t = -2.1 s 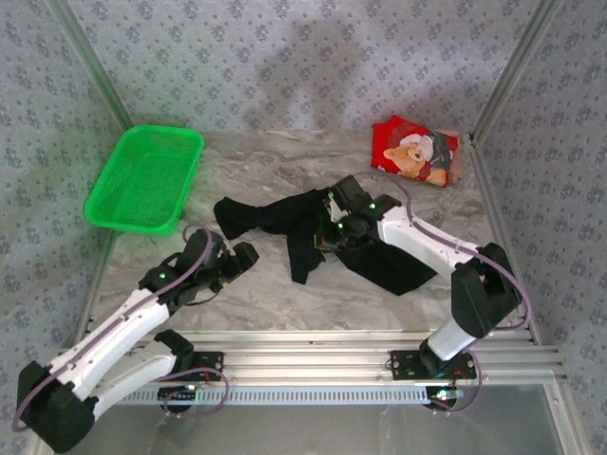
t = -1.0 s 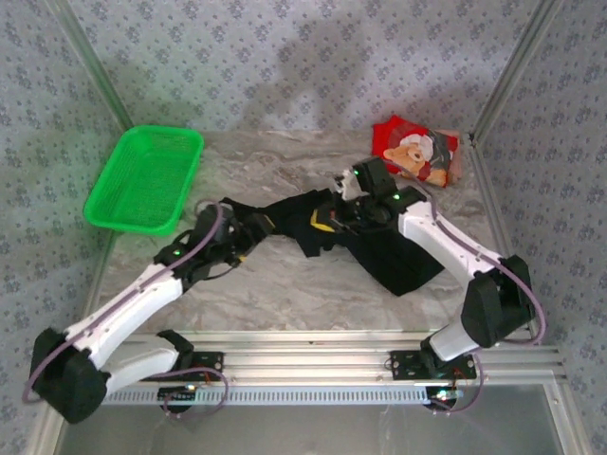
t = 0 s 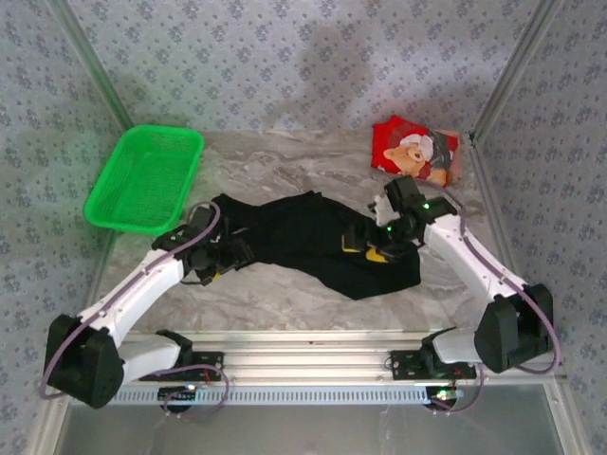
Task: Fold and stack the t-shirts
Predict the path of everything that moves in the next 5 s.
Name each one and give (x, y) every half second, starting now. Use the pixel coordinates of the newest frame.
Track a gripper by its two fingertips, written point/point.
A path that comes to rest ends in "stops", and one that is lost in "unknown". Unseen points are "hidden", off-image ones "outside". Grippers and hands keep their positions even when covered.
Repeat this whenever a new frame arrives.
black t-shirt: (318, 243) (318, 243) (318, 243) (316, 242) (311, 240) (306, 238) (303, 238) (303, 240) (303, 241) (302, 242) (298, 244)
robot's left gripper: (204, 268)/(232, 255) (217, 265)/(236, 251) (220, 268)/(234, 257) (231, 256)/(231, 256) (226, 238)/(226, 238) (216, 237)/(216, 237) (202, 244)/(202, 244) (206, 270)/(206, 270) (209, 258)/(209, 258) (209, 254)/(209, 254) (201, 257)/(201, 257)
robot's right gripper: (351, 253)/(374, 257) (363, 272)/(388, 275) (384, 263)/(409, 270) (409, 267)/(430, 284) (410, 266)/(418, 276) (416, 258)/(417, 258) (424, 225)/(425, 226) (420, 255)/(421, 256) (392, 198)/(407, 210) (404, 247)/(421, 257) (407, 243)/(408, 243)

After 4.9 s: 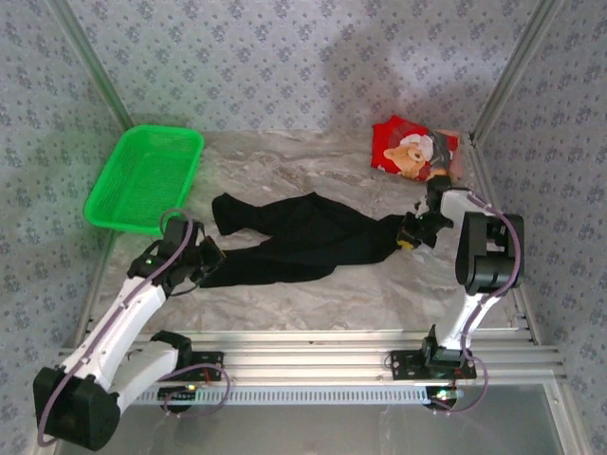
black t-shirt: (300, 242) (293, 254) (292, 253) (297, 255) (298, 256) (296, 254) (295, 252) (292, 251) (290, 249) stops
robot's left gripper: (205, 255)/(205, 255) (192, 262)/(192, 262) (198, 260)/(198, 260) (199, 256)/(199, 256) (200, 257)/(200, 257) (200, 256)/(200, 256) (194, 242)/(194, 242) (194, 240)/(194, 240) (204, 241)/(204, 241) (209, 245)/(209, 245) (209, 245)/(209, 245)
robot's right gripper: (406, 247)/(407, 248) (403, 262)/(404, 262) (367, 232)/(381, 235) (390, 239)/(405, 247) (397, 258)/(410, 268) (396, 269)/(400, 271) (400, 263)/(400, 263) (396, 278)/(397, 278) (384, 247)/(402, 250) (405, 278)/(415, 284) (397, 277)/(405, 283)

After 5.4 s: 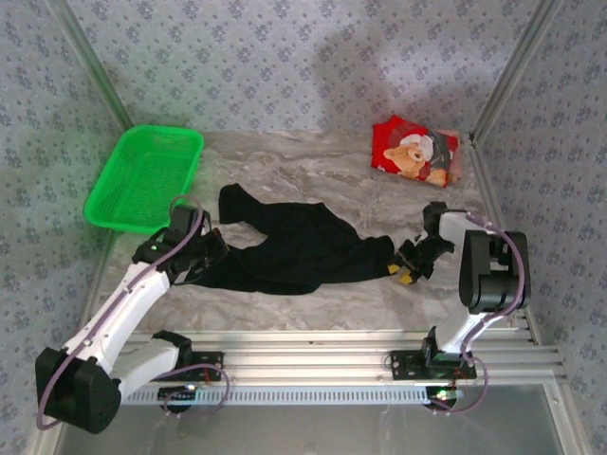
black t-shirt: (287, 248) (287, 248) (285, 248) (284, 247) (284, 247) (284, 247) (284, 247) (284, 247) (293, 231) (293, 195) (291, 160)
robot's left gripper: (209, 246)/(209, 246) (207, 253)/(207, 253) (206, 258)/(206, 258) (201, 247)/(201, 247) (202, 248)/(202, 248) (203, 252)/(203, 252) (203, 254)/(203, 254) (203, 258)/(203, 258) (187, 225)/(187, 225) (149, 131)/(149, 131) (129, 108)/(129, 108)
robot's right gripper: (396, 277)/(405, 283) (399, 278)/(405, 281) (396, 270)/(397, 270) (398, 244)/(398, 244) (400, 265)/(401, 266) (392, 264)/(402, 268) (390, 262)/(401, 265) (396, 263)/(397, 263) (408, 209)/(408, 210) (453, 128)/(454, 128) (475, 82)/(476, 82)

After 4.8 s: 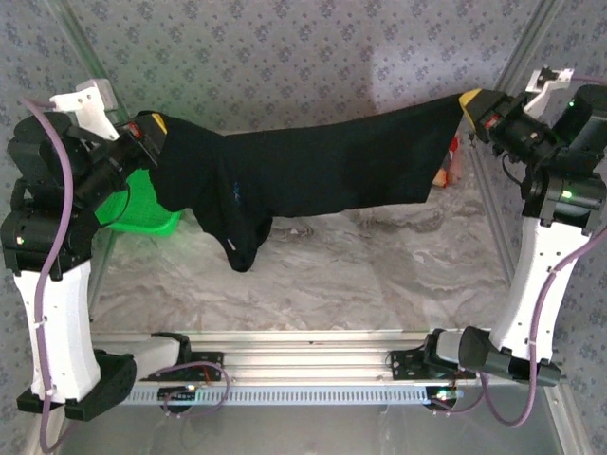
black t-shirt: (290, 171) (293, 145) (295, 119) (301, 117) (321, 209) (318, 227) (319, 238) (313, 246) (313, 246) (313, 246) (311, 233)
robot's left gripper: (135, 119)/(135, 119) (144, 76)/(144, 76) (156, 29)/(156, 29) (159, 56)/(159, 56) (185, 251)/(185, 251) (188, 278)/(188, 278) (202, 279)/(202, 279) (186, 285)/(210, 274) (167, 311)/(185, 296) (177, 312)/(192, 301) (181, 286)/(181, 286)
robot's right gripper: (469, 99)/(469, 100) (467, 66)/(467, 66) (468, 31)/(469, 32) (468, 83)/(468, 84) (431, 244)/(431, 245) (432, 276)/(432, 276) (435, 295)/(436, 295) (439, 295)/(440, 295) (437, 290)/(438, 291) (437, 283)/(437, 283) (436, 273)/(437, 273)

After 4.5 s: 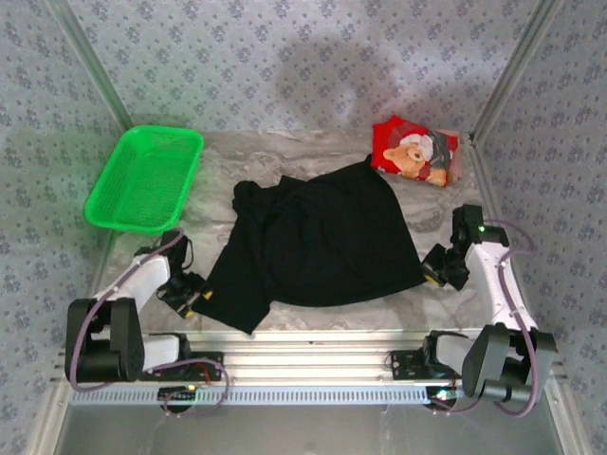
black t-shirt: (313, 246) (311, 233) (303, 190) (300, 117) (303, 80) (289, 84) (307, 118) (317, 93) (311, 102) (308, 154) (305, 207)
robot's left gripper: (177, 312)/(192, 301) (180, 285)/(180, 285) (148, 186)/(148, 186) (138, 22)/(138, 22) outside outside outside outside (98, 12)/(98, 12) (162, 239)/(162, 239) (156, 290)/(156, 290)
robot's right gripper: (437, 283)/(437, 283) (436, 273)/(437, 273) (448, 198)/(449, 198) (471, 38)/(471, 39) (491, 7)/(491, 7) outside outside outside (492, 68)/(492, 68) (448, 235)/(448, 235) (445, 276)/(445, 276)

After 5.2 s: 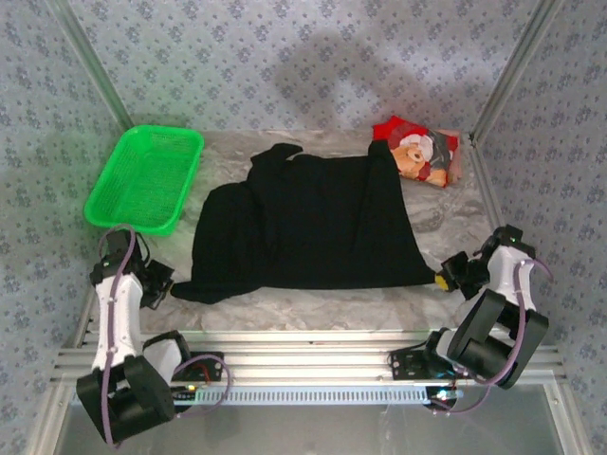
robot's left gripper: (152, 295)/(152, 295) (136, 302)/(136, 302) (151, 249)/(151, 249) (156, 237)/(156, 237) (161, 228)/(161, 228) (157, 229)/(157, 229) (167, 212)/(167, 212) (175, 207)/(175, 207) (177, 201)/(194, 197) (166, 210)/(198, 192) (159, 271)/(182, 253)
robot's right gripper: (442, 288)/(443, 288) (436, 292)/(437, 293) (425, 258)/(425, 259) (420, 247)/(421, 248) (418, 240)/(418, 240) (411, 239)/(411, 239) (409, 239)/(409, 239) (407, 239)/(408, 240) (403, 239)/(412, 242) (407, 223)/(431, 232) (397, 261)/(416, 272)

